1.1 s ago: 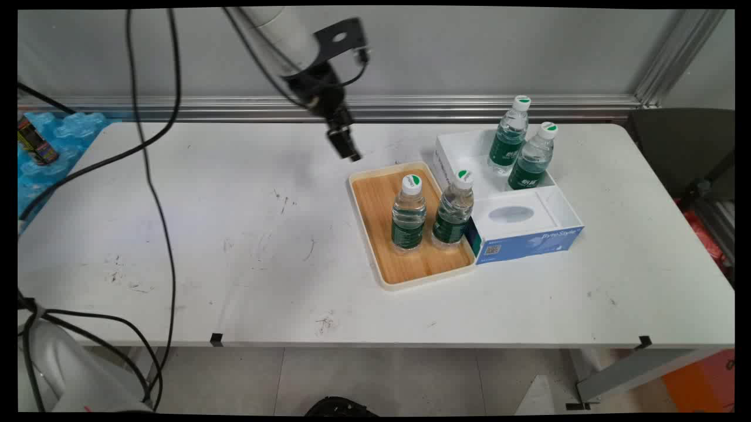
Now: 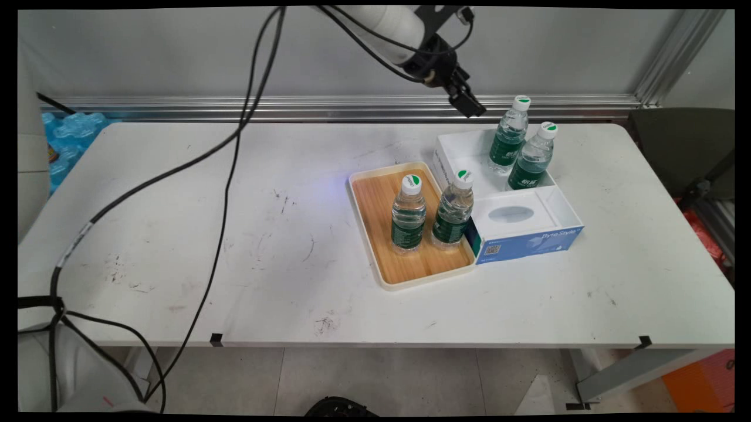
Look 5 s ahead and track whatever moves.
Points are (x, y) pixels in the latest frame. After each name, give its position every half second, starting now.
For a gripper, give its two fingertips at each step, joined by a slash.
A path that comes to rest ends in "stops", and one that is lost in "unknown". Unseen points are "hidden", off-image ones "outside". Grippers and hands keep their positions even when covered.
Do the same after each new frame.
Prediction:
water bottle with green label: (508, 138) (508, 138) (508, 138) (508, 138) (508, 139) (511, 139) (508, 130) (502, 116) (489, 106) (456, 106) (425, 119)
black robot gripper: (473, 116)/(483, 111) (493, 122)/(503, 115) (504, 130)/(513, 121) (510, 135)/(518, 125) (516, 139)/(521, 125) (520, 139)/(523, 126) (518, 130)/(522, 119) (513, 118)/(518, 107) (500, 108)/(506, 98) (466, 106)/(472, 95) (432, 120)/(437, 109)

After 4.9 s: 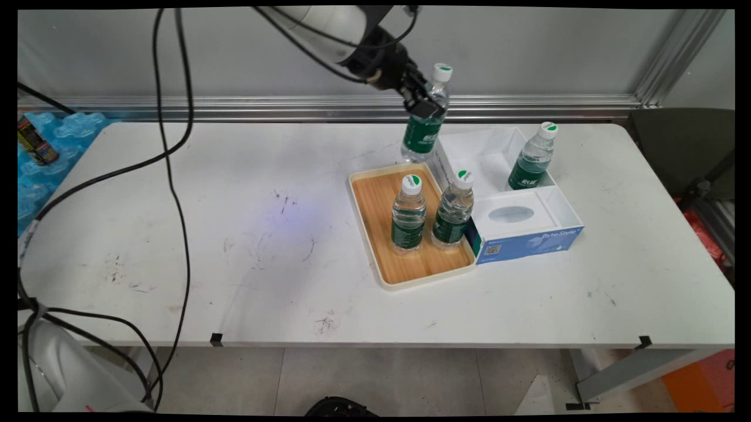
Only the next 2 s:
water bottle with green label: (426, 117) (417, 132) (422, 146) (426, 154) (427, 160)
black robot gripper: (433, 118)/(438, 107) (424, 133)/(430, 121) (429, 145)/(434, 133) (433, 153)/(438, 140) (433, 159)/(438, 146)

